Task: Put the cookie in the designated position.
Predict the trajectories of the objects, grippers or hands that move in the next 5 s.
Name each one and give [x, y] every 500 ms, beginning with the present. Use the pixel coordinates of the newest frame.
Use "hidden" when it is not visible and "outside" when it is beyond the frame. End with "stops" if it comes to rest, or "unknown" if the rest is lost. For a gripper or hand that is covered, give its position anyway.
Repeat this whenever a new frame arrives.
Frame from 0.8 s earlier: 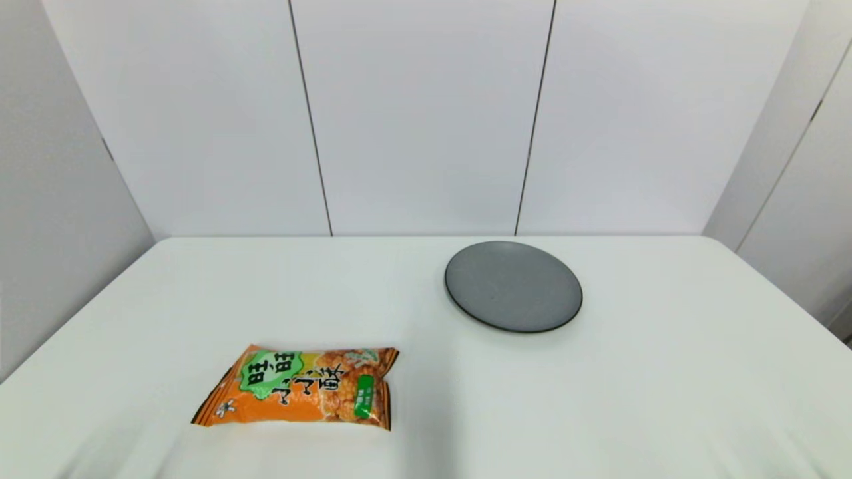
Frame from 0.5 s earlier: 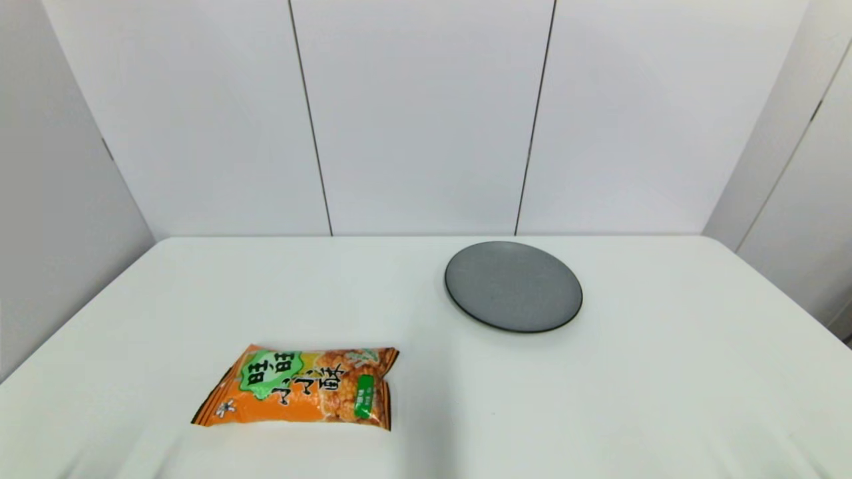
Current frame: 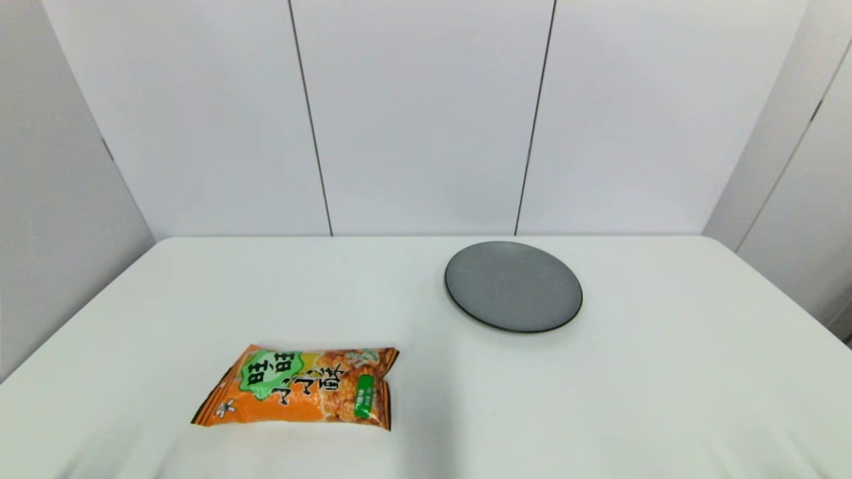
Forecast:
orange snack bag: [304, 387] [304, 387] [304, 387] [304, 387] [304, 387] [304, 387] [304, 380] [306, 368] [322, 336] [387, 283] [471, 224]
robot's left gripper: outside outside outside [154, 259] [226, 326] [283, 365] [318, 366] [322, 374] [334, 353] [377, 252] [474, 214]

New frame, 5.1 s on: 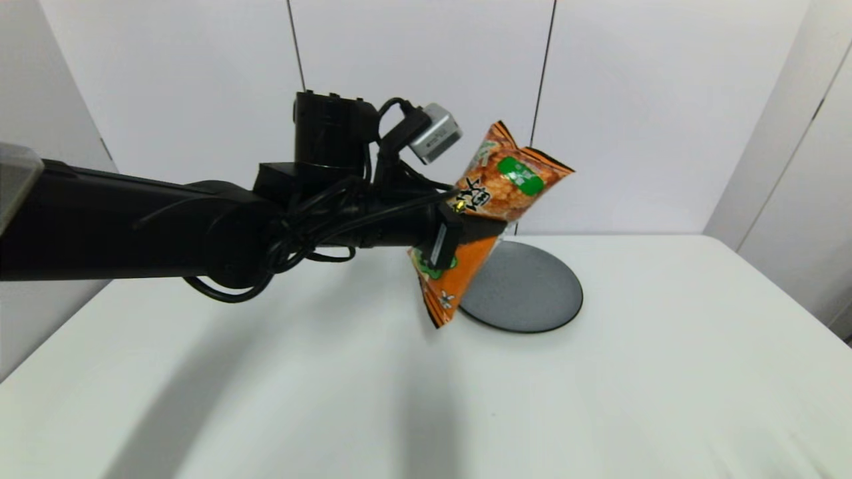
orange snack bag: [482, 216] [512, 271] [517, 333] [544, 359] [546, 372] [547, 381] stops
robot's left gripper: [487, 219] [519, 276] [518, 340] [549, 366] [551, 374] [511, 361] [359, 350] [202, 301] [26, 398] outside outside

